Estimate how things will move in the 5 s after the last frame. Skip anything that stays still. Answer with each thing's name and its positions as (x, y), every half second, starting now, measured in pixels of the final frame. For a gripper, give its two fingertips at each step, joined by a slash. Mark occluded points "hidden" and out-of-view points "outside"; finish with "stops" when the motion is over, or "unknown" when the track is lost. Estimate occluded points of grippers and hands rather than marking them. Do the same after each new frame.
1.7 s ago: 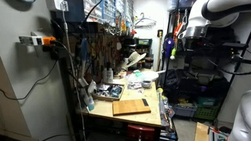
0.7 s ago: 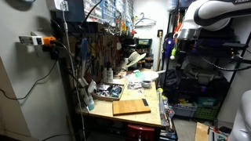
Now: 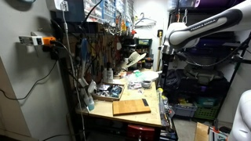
round clear plastic tub: (147, 84) (147, 84) (147, 84) (147, 84) (147, 84) (147, 84) (147, 84) (147, 84) (147, 84) (146, 80) (141, 76)
gripper: (164, 74)/(163, 78) (163, 76)/(162, 81) (163, 75)/(162, 81) (160, 74)/(159, 80) (156, 76)/(154, 81) (152, 78)/(149, 83) (148, 80)/(146, 83) (146, 83)/(146, 84) (145, 84)/(145, 84) (145, 80)/(145, 80) (143, 75)/(143, 75)

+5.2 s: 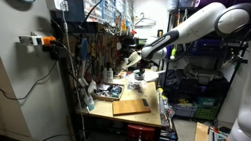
round clear plastic tub: (139, 75) (134, 82) (132, 86) (129, 88) (119, 89) (112, 93) (104, 94) (101, 98) (101, 101) (102, 104) (102, 104)
gripper: (140, 76)/(140, 76) (135, 80)/(135, 81) (137, 85)/(137, 86) (137, 85)/(137, 86) (125, 88)/(126, 88) (118, 93)/(118, 94) (110, 95)/(110, 96) (107, 99)/(107, 100) (108, 104)/(108, 104) (106, 101)/(111, 105) (120, 91)/(128, 97)

